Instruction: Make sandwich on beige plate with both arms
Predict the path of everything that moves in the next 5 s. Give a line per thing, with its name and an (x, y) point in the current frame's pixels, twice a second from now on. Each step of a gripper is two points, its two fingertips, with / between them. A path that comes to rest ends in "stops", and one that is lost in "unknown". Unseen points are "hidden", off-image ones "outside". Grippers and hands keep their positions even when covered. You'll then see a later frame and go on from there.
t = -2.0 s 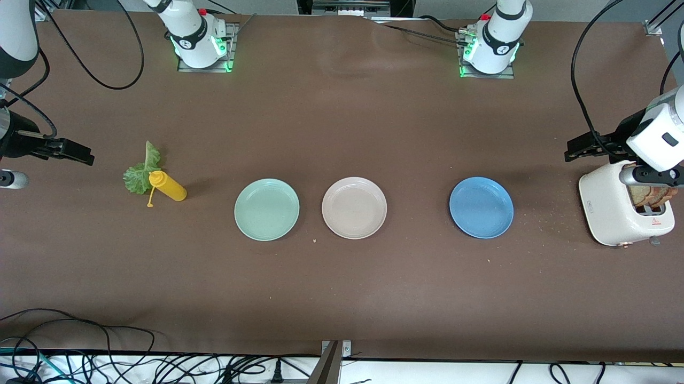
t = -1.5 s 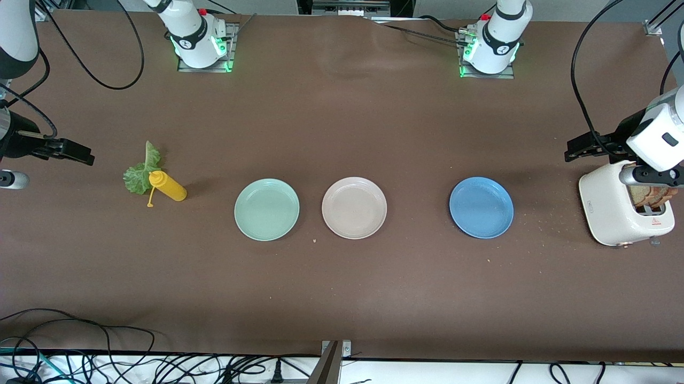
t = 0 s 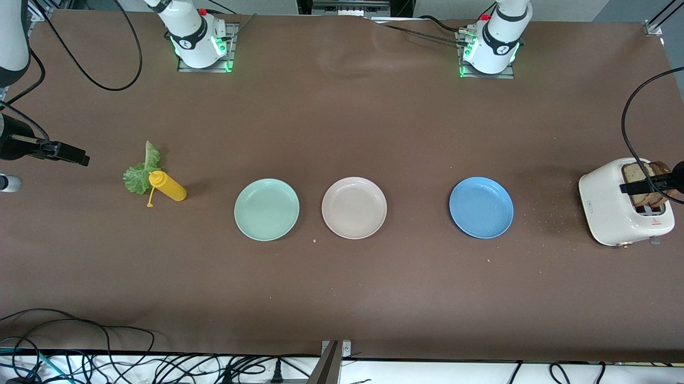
bread slice: (633, 189) (633, 189) (633, 189) (633, 189) (633, 189) (633, 189) (633, 189) (634, 188) (638, 187) (627, 185) (521, 185)
robot's left gripper: (621, 188)/(656, 180) (635, 187)/(675, 182) (640, 190)/(680, 186) (639, 188)/(678, 185) (629, 183)/(666, 180) (625, 178)/(661, 176) (623, 182)/(655, 179) (631, 183)/(645, 182) (646, 181)/(651, 181) (641, 177)/(645, 177) (531, 181)/(533, 182)

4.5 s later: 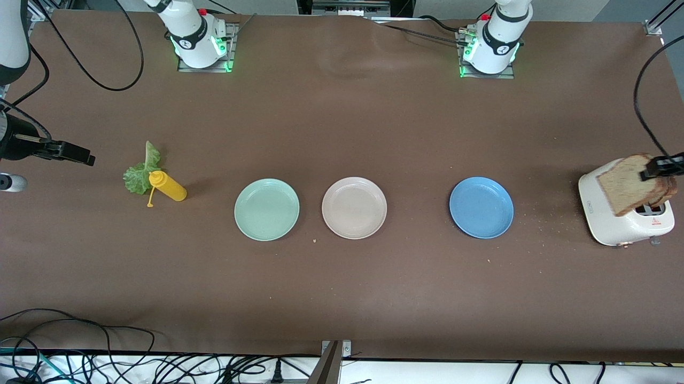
bread slice: (626, 185) (517, 184) (443, 180) (392, 187) (377, 196) (363, 205) (351, 212) (346, 212) (347, 212) stops
robot's left gripper: (636, 177)/(639, 177) (527, 181)/(529, 182) (448, 175)/(450, 175) (395, 186)/(397, 186) (370, 197)/(372, 197) (363, 207)/(365, 207) (359, 209)/(361, 209) (351, 208)/(353, 208) (352, 209)/(356, 209) (353, 212)/(368, 210) (364, 215)/(381, 214)
robot's right gripper: (53, 156)/(91, 162) (55, 157)/(93, 162) (55, 157)/(93, 162) (55, 157)/(93, 162) (55, 157)/(93, 162) (56, 157)/(93, 162) (55, 157)/(93, 162) (53, 157)/(91, 162) (65, 161)/(101, 168) (89, 171)/(121, 178) (114, 170)/(143, 176)

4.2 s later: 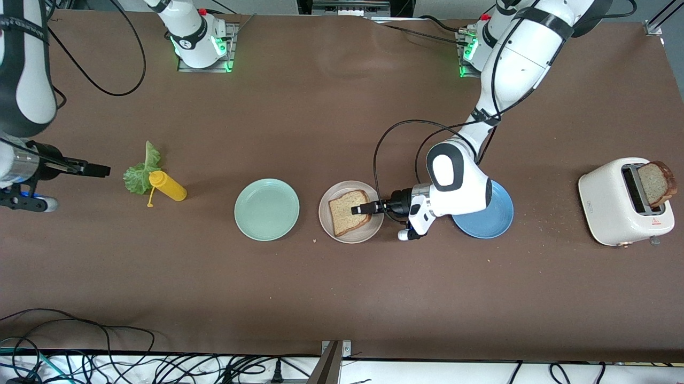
green lettuce leaf: (143, 173) (143, 173) (143, 173) (143, 173) (144, 172) (146, 169) (140, 165) (125, 160) (125, 164) (189, 191) (246, 205)
robot's left gripper: (352, 211)/(362, 210) (358, 213)/(374, 212) (367, 214)/(386, 213) (393, 209)/(414, 207) (461, 208)/(486, 206) (534, 205)/(565, 202) (554, 201)/(586, 197) (552, 194)/(585, 190) (564, 179)/(598, 176) (573, 158)/(612, 156) (578, 161)/(618, 160)
robot's right gripper: (73, 165)/(107, 171) (103, 172)/(133, 178) (119, 166)/(147, 172) (122, 167)/(149, 174) (128, 170)/(154, 176) (138, 172)/(151, 176) (142, 174)/(145, 175) (115, 163)/(119, 164) (107, 167)/(110, 167) (167, 195)/(171, 195) (256, 220)/(259, 221)

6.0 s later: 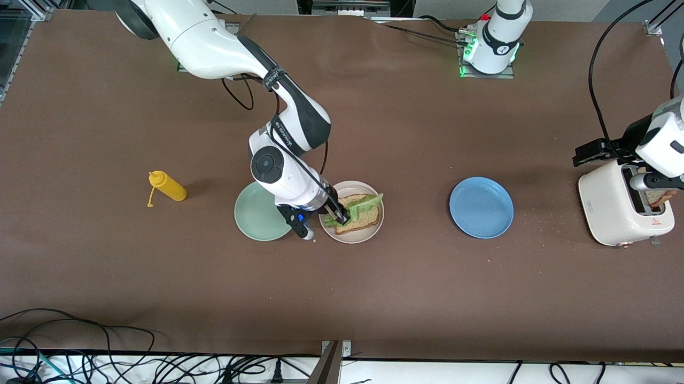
green lettuce leaf: (349, 211) (348, 212) (346, 215) (340, 224) stops
robot's right gripper: (344, 212)/(346, 215) (340, 212)/(342, 214) (338, 213)/(342, 218) (332, 207)/(345, 221) (306, 204)/(322, 220) (227, 190)/(250, 203) (128, 184)/(160, 190) (89, 186)/(117, 179) (99, 196)/(112, 175) (122, 204)/(127, 177) (136, 208)/(140, 181)

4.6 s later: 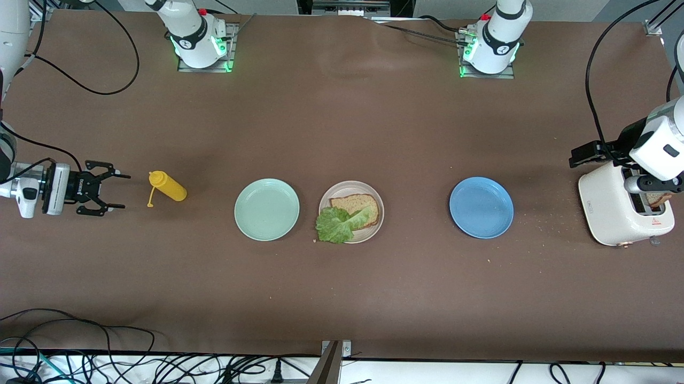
yellow mustard bottle: (168, 186) (168, 186) (168, 186) (170, 187) (172, 189) (177, 197) (186, 209) (208, 226) (237, 228) (268, 212) (281, 200)
robot's right gripper: (125, 205)/(130, 178) (142, 207)/(145, 181) (155, 206)/(158, 180) (167, 205)/(169, 182) (172, 206)/(174, 182) (184, 207)/(186, 192) (190, 212)/(191, 204) (210, 228)/(211, 225) (233, 229)/(234, 226) (267, 212)/(268, 209) (276, 201)/(277, 199)

